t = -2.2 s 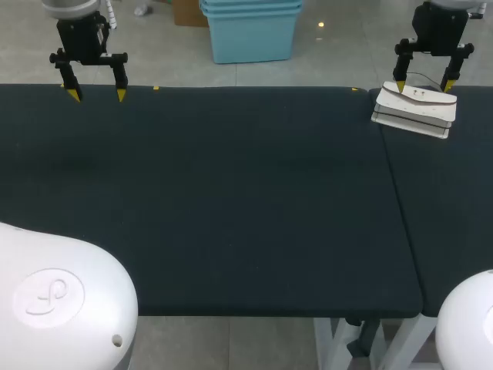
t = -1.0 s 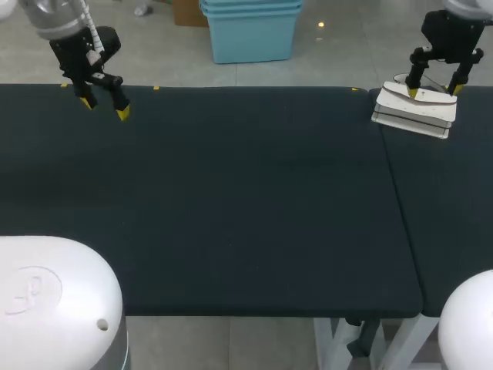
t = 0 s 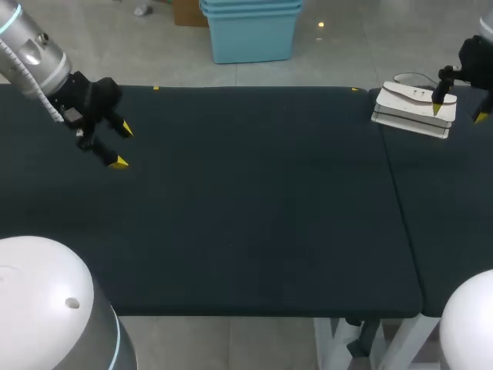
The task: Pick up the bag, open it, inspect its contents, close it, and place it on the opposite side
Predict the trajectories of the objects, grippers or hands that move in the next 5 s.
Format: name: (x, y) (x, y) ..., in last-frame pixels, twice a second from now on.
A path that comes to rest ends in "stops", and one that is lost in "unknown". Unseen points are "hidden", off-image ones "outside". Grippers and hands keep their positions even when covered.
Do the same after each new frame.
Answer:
robot's left gripper: (123, 145) (130, 148) (131, 147) (141, 149) stops
robot's right gripper: (458, 114) (462, 118) (464, 115) (466, 111) (462, 106) (455, 109) (454, 110) (448, 102) (433, 104) (461, 98) (469, 104)

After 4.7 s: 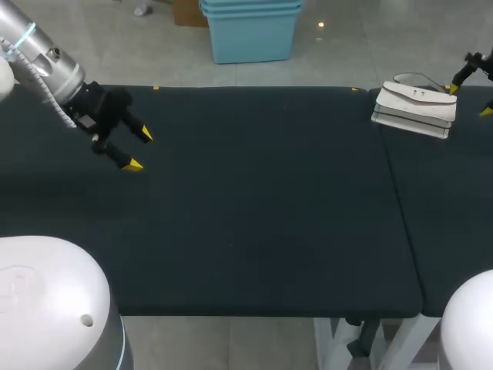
white handbag: (415, 109) (415, 109) (415, 109) (415, 109) (415, 109) (415, 109) (414, 109) (407, 110) (398, 113) stops
robot's right gripper: (469, 101) (469, 103) (465, 109) (456, 109) (455, 113) (454, 113) (451, 114) (446, 116) (435, 120) (449, 118) (446, 118)

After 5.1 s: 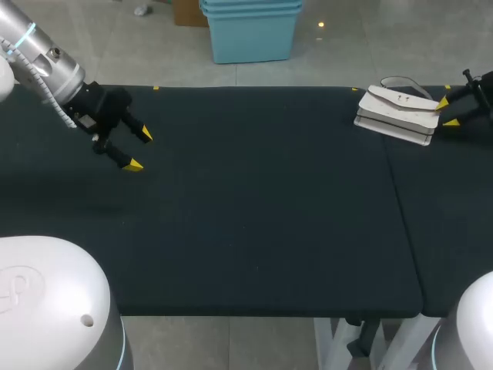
white handbag: (398, 113) (398, 113) (392, 114) (380, 119) (367, 124) (355, 129) (343, 134) (336, 136) stops
robot's right gripper: (445, 117) (437, 118) (430, 122) (418, 125) (408, 127) (394, 129) (379, 139) (387, 135) (400, 135) (394, 140) (389, 144)

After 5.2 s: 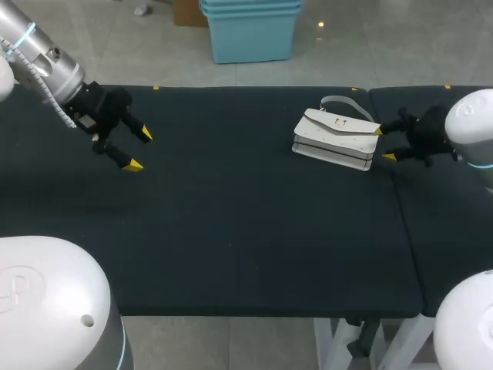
white handbag: (336, 136) (336, 136) (336, 136) (335, 137) (329, 140) (303, 150) (290, 157) (267, 169) (239, 175) (224, 175) (221, 175)
robot's right gripper: (384, 145) (379, 143) (375, 142) (374, 144) (366, 148) (337, 159) (334, 163) (307, 172) (278, 183) (262, 178) (260, 179)

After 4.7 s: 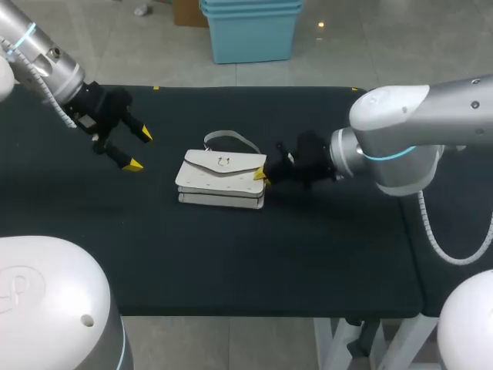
robot's left gripper: (141, 150) (141, 150) (141, 150) (141, 150) (141, 150) (155, 139) (167, 133) (173, 134) (175, 135) (181, 138) (184, 141)
robot's right gripper: (260, 178) (260, 178) (277, 172) (282, 165) (280, 156) (291, 134) (291, 136) (282, 136) (273, 160) (269, 171) (255, 182)

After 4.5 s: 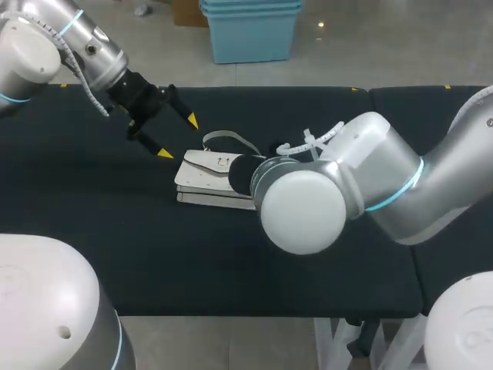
robot's left gripper: (181, 138) (184, 141) (185, 143) (184, 144) (184, 145) (190, 143) (198, 154) (200, 162) (203, 161) (204, 155) (198, 137)
robot's right gripper: (269, 171) (255, 182) (243, 190) stops

